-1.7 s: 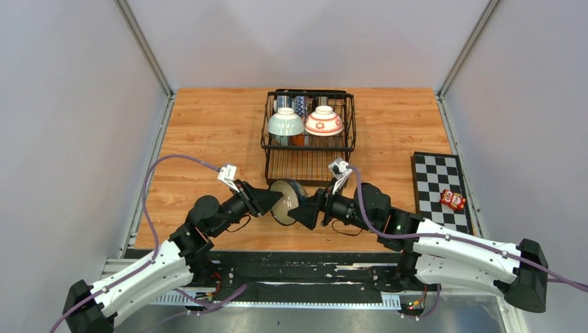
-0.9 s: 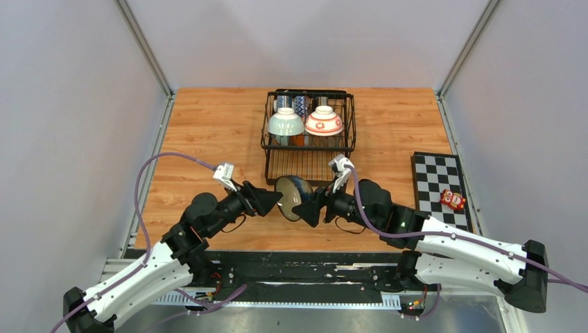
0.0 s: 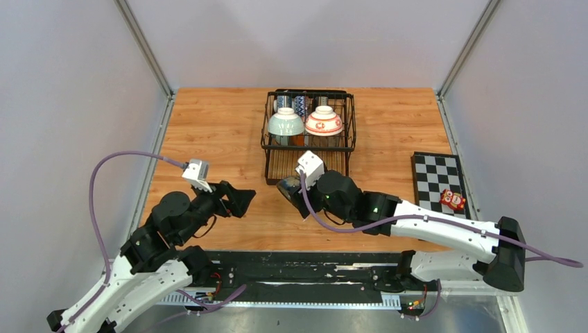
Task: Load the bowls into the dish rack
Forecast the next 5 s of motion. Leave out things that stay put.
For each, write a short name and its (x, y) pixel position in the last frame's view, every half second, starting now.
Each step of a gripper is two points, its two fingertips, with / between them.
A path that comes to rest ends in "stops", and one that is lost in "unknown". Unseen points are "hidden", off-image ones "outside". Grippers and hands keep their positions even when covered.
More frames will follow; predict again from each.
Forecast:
dark blue bowl: (297, 195) (320, 210) (305, 203) (303, 202) (300, 202) (301, 201) (301, 202) (296, 204) (292, 207) (293, 213) (294, 216)
robot's left gripper: (232, 185)/(254, 189) (226, 186)/(250, 192) (248, 194)/(269, 202) (268, 203)/(287, 210) (279, 202)/(298, 205) (286, 205)/(304, 206) (288, 209)/(306, 211) (273, 210)/(292, 214) (265, 214)/(284, 218) stops
robot's right gripper: (292, 198)/(308, 181) (294, 182)/(294, 182) (304, 186)/(305, 185) (315, 199)/(330, 188) (322, 210)/(341, 198) (323, 214)/(342, 202) (316, 212)/(337, 200) (303, 200)/(327, 194) (293, 195)/(317, 193) (299, 206)/(315, 204) (308, 213)/(312, 213)

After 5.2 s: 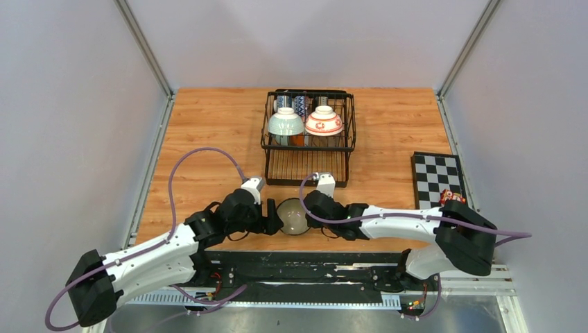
robot's left gripper: (264, 219)/(283, 223) (267, 216)/(286, 219) (274, 215)/(289, 218) (280, 215)/(287, 216) (282, 216)/(283, 216) (286, 213)/(288, 214) (286, 210)/(287, 210) (290, 207)/(291, 207) (291, 203)/(292, 203) stops
robot's right gripper: (306, 215)/(312, 214) (308, 216)/(309, 216) (311, 212)/(312, 212) (308, 207)/(309, 206) (309, 207)/(310, 206) (308, 204)/(314, 202) (315, 208)/(340, 195) (311, 215)/(331, 200) (296, 220)/(315, 204) (289, 220)/(308, 204) (288, 220)/(305, 204)

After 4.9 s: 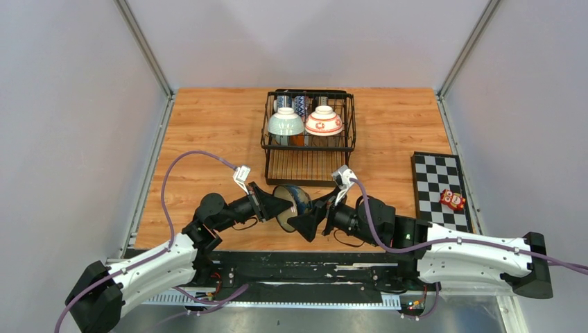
dark blue bowl: (293, 208) (293, 208) (293, 208) (292, 205) (293, 207) (292, 208) (292, 207) (293, 204) (294, 200) (295, 196) (296, 191)
robot's left gripper: (292, 201)/(292, 202) (291, 201)/(292, 201) (292, 200)/(292, 201) (291, 197)/(292, 198) (290, 194)/(293, 196) (287, 197)/(292, 200) (283, 199)/(291, 203) (278, 202)/(290, 206) (269, 200)/(285, 204) (255, 199)/(274, 204) (251, 201)/(271, 205)
robot's right gripper: (288, 219)/(306, 204) (288, 219)/(305, 204) (288, 219)/(305, 204) (291, 214)/(305, 203) (292, 215)/(306, 203) (290, 216)/(306, 203) (290, 216)/(306, 204) (290, 212)/(307, 201) (288, 208)/(306, 196) (287, 204)/(306, 190) (287, 197)/(305, 181)

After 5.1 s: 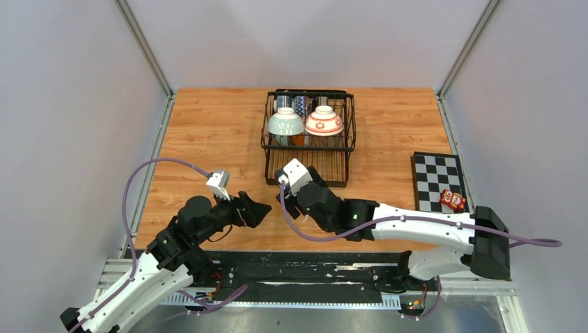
dark blue bowl: (297, 190) (295, 180) (291, 173) (291, 171) (293, 172) stops
robot's left gripper: (251, 201)/(270, 205) (249, 199)/(269, 204) (243, 197)/(264, 202) (222, 196)/(246, 199) (201, 185)/(229, 187) stops
robot's right gripper: (286, 196)/(304, 179) (288, 192)/(303, 174) (287, 187)/(299, 169) (285, 185)/(293, 167) stops

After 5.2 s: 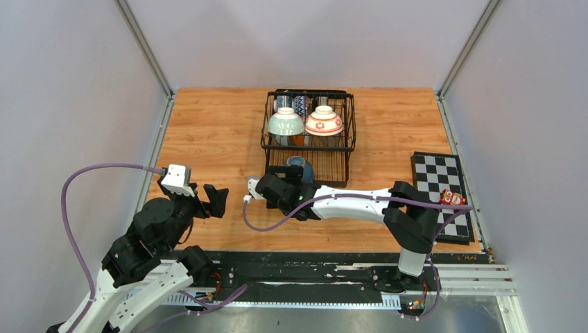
robot's left gripper: (198, 183)/(227, 187) (197, 183)/(227, 187) (197, 183)/(227, 187) (198, 183)/(227, 187) (199, 183)/(229, 187) (206, 183)/(235, 187) (221, 168)/(251, 172) (239, 130)/(267, 135) (247, 119)/(266, 121) (257, 119)/(265, 120) (264, 121)/(265, 121)
robot's right gripper: (292, 189)/(294, 166) (292, 189)/(294, 166) (292, 189)/(293, 165) (290, 188)/(293, 164) (292, 192)/(301, 167) (304, 192)/(321, 168) (332, 175)/(358, 159) (346, 136)/(372, 130) (345, 123)/(365, 121) (347, 122)/(356, 122) (353, 122)/(353, 122)

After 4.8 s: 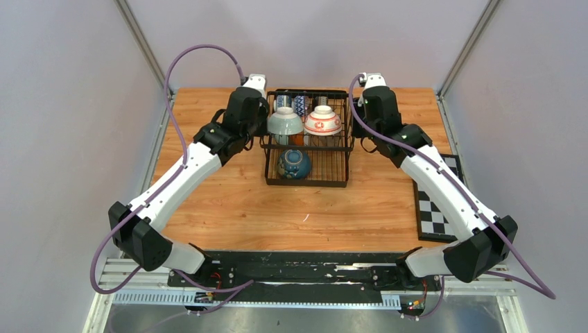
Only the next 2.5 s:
dark blue bowl: (294, 165) (292, 169) (289, 176) stops
black wire dish rack: (308, 138) (306, 142) (303, 149) stops
robot's left gripper: (263, 120)/(265, 120) (264, 123)/(264, 123) (259, 138)/(260, 138) (253, 142)/(260, 143) (224, 140)/(251, 144) (210, 158)/(239, 163)
robot's right gripper: (352, 122)/(353, 122) (353, 124)/(353, 124) (350, 136)/(350, 136) (350, 138)/(358, 137) (356, 143)/(381, 139) (364, 168)/(393, 163)

